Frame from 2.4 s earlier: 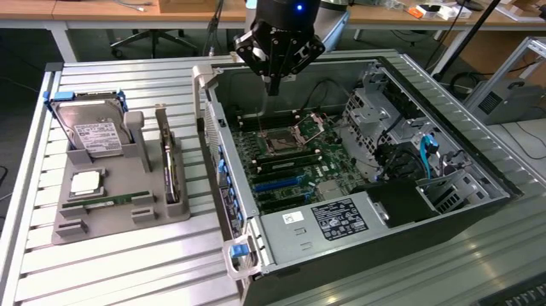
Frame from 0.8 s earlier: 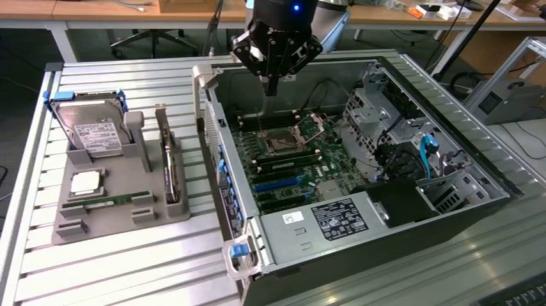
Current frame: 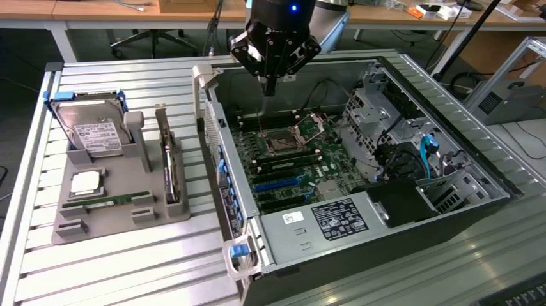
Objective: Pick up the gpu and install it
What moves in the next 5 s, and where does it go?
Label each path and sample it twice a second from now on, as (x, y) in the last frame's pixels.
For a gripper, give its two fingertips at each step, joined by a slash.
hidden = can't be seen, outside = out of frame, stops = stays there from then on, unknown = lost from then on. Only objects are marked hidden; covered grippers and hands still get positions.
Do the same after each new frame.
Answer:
gripper: (268, 92)/(267, 92) (267, 92)/(267, 92) (266, 92)/(266, 92) (264, 92)/(264, 92) (262, 93)/(262, 93) (261, 93)/(260, 93) (260, 93)/(259, 93) stops

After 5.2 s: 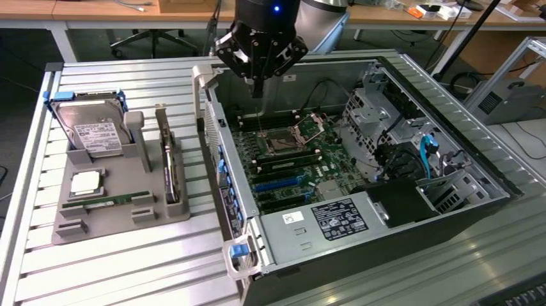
gripper: (255, 94)/(255, 94) (253, 94)/(253, 94) (251, 94)/(251, 94) (249, 95)/(249, 95) (247, 95)/(246, 95) (245, 95)/(244, 95) (243, 96)/(243, 96) (242, 96)/(241, 96) (240, 96)/(240, 96) stops

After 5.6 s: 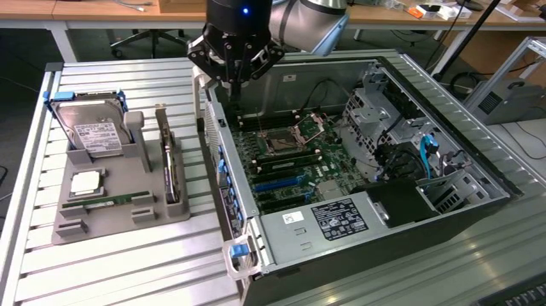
gripper: (234, 97)/(233, 97) (232, 98)/(231, 98) (230, 98)/(230, 98) (228, 98)/(227, 98) (225, 99)/(225, 99) (222, 99)/(222, 99) (219, 100)/(218, 100) (216, 100)/(215, 100) (212, 101)/(212, 101) stops

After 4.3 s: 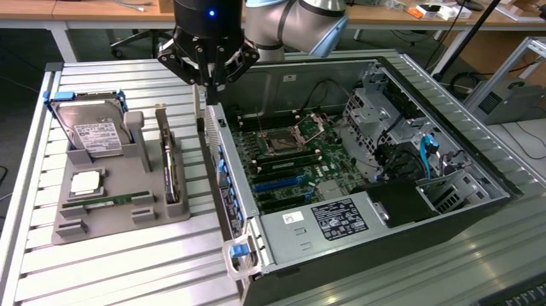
gripper: (211, 101)/(211, 101) (209, 101)/(208, 101) (207, 102)/(207, 102) (205, 102)/(205, 102) (203, 102)/(203, 102) (201, 103)/(201, 103) (199, 103)/(199, 103) (197, 103)/(197, 104) (196, 104)/(195, 104) stops

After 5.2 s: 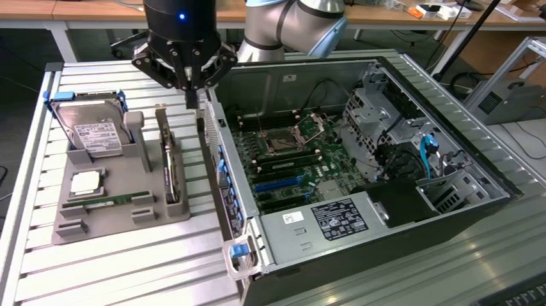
gripper: (191, 105)/(191, 105) (189, 105)/(188, 105) (186, 106)/(186, 106) (183, 106)/(183, 106) (181, 107)/(181, 107) (179, 107)/(178, 107) (176, 107)/(176, 107) (175, 108)/(174, 108) (172, 108)/(171, 108) (169, 109)/(169, 109) (166, 109)/(166, 109)

